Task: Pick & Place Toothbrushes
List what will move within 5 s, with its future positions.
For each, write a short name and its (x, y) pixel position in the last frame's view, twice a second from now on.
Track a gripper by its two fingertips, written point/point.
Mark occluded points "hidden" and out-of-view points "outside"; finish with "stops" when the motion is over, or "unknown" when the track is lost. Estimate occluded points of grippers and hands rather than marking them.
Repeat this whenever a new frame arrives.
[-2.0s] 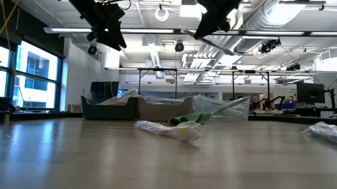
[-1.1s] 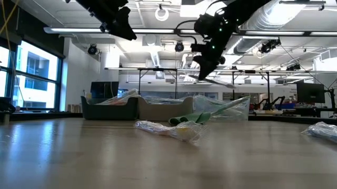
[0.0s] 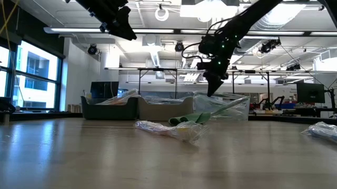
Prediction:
robot's right gripper: (210, 96)/(210, 96) (210, 97)/(211, 97) (210, 90)/(213, 89) (211, 67)/(216, 68) (215, 55)/(221, 61) (232, 46)/(245, 51) (267, 35)/(290, 37) (318, 60)/outside (329, 126)/outside outside outside

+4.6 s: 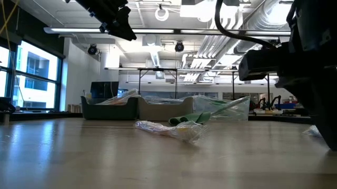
wrapped blue toothbrush: (330, 133) (323, 132) (307, 125) (267, 91) (227, 58) (209, 51) (193, 44) (188, 35) (184, 30) (179, 26) (174, 27)
robot's left gripper: (132, 40)/(136, 39) (132, 40)/(136, 39) (132, 40)/(136, 39) (127, 40)/(132, 41) (133, 37)/(137, 38) (135, 32)/(140, 31) (133, 35)/(139, 33) (137, 38)/(143, 35) (152, 30)/(153, 24) (158, 24)/(158, 18) (163, 21)/(163, 15)
robot's right gripper: outside outside (328, 139)/(329, 139) (258, 78)/(258, 78) (228, 65)/(228, 65) (210, 54)/(210, 54) (194, 50)/(194, 50) (188, 40)/(188, 40) (185, 36)/(185, 36) (180, 31)/(180, 31) (175, 36)/(175, 37)

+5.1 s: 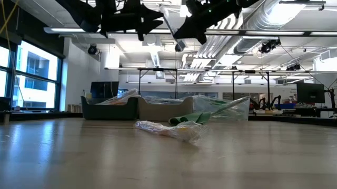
wrapped blue toothbrush: (173, 28) (172, 32) (171, 30) (170, 29) (169, 30) (166, 33) (164, 37) (162, 43) (166, 61) (169, 79) (173, 91)
robot's left gripper: (163, 22)/(163, 15) (163, 23)/(164, 16) (163, 24)/(164, 17) (166, 20)/(167, 13) (167, 20)/(168, 13) (167, 17)/(167, 16) (168, 19)/(168, 19) (162, 32)/(162, 32) (168, 67)/(168, 67) (175, 84)/(175, 84) (174, 93)/(175, 93)
robot's right gripper: (175, 37)/(175, 37) (172, 40)/(172, 40) (171, 39)/(171, 39) (170, 36)/(170, 36) (170, 36)/(170, 36) (170, 36)/(170, 36) (169, 34)/(171, 37) (186, 31)/(192, 36) (190, 34)/(196, 38) (192, 37)/(199, 41) (194, 40)/(201, 43)

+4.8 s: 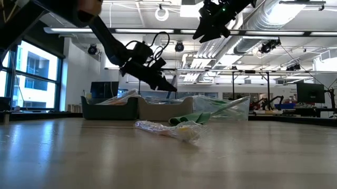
wrapped blue toothbrush: (172, 90) (176, 93) (180, 96) (184, 99) (184, 99) (184, 99) (184, 99) (184, 99) (184, 99) (184, 99) hidden
robot's left gripper: (175, 91)/(175, 91) (176, 87)/(177, 88) (177, 63)/(180, 61) (175, 51)/(177, 48) (177, 45)/(177, 42) (166, 34)/(166, 34) (141, 16)/(141, 16) (110, 3)/(110, 3) (97, 3)/(97, 3) (99, 8)/(99, 8) (100, 10)/(100, 10)
robot's right gripper: (194, 39)/(200, 42) (195, 41)/(201, 44) (194, 40)/(201, 44) (193, 39)/(198, 43) (188, 30)/(192, 39) (196, 32)/(200, 44) (189, 23)/(195, 35) (173, 19)/(184, 35) (164, 72)/(182, 86) (159, 87)/(173, 96) (158, 121)/(170, 126)

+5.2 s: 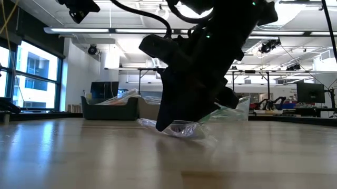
wrapped orange toothbrush: (175, 129) (174, 127) (166, 112) (168, 51) (175, 28) (180, 16) (184, 7) (189, 1) (188, 1) (184, 4) (177, 8)
robot's left gripper: (100, 9)/(100, 9) (100, 9)/(100, 9) (99, 10)/(99, 10) (100, 9)/(100, 9) (118, 8)/(118, 8) (140, 13)/(140, 13) (151, 2)/(151, 2) (154, 3)/outside (163, 4)/outside outside (166, 1)/outside
robot's right gripper: (162, 130)/(174, 132) (171, 132)/(177, 132) (165, 118)/(166, 118) (167, 46)/(168, 46) (177, 21)/(177, 21) (182, 15)/(182, 15) (188, 7)/(188, 7) outside outside outside (176, 7)/(176, 7)

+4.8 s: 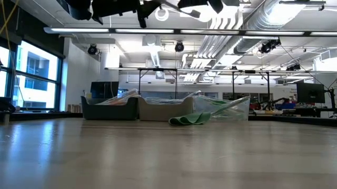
wrapped orange toothbrush: (178, 9) (174, 7) (174, 8) (174, 8) (174, 9) (173, 11) (144, 40) (127, 65) (120, 86) (114, 93) (109, 94)
robot's left gripper: outside (166, 2)/outside outside outside outside outside (144, 25)/(144, 24) (129, 50)/(129, 49) (121, 70)/(121, 70) (118, 82)/(119, 81) (118, 84)/(123, 81)
robot's right gripper: (180, 6)/(180, 6) (175, 6)/(175, 6) (175, 6)/(175, 6) (175, 6)/(175, 6) (173, 1)/(174, 3) outside/(194, 1) outside (203, 9)/(213, 16) (202, 18)/(212, 23) stops

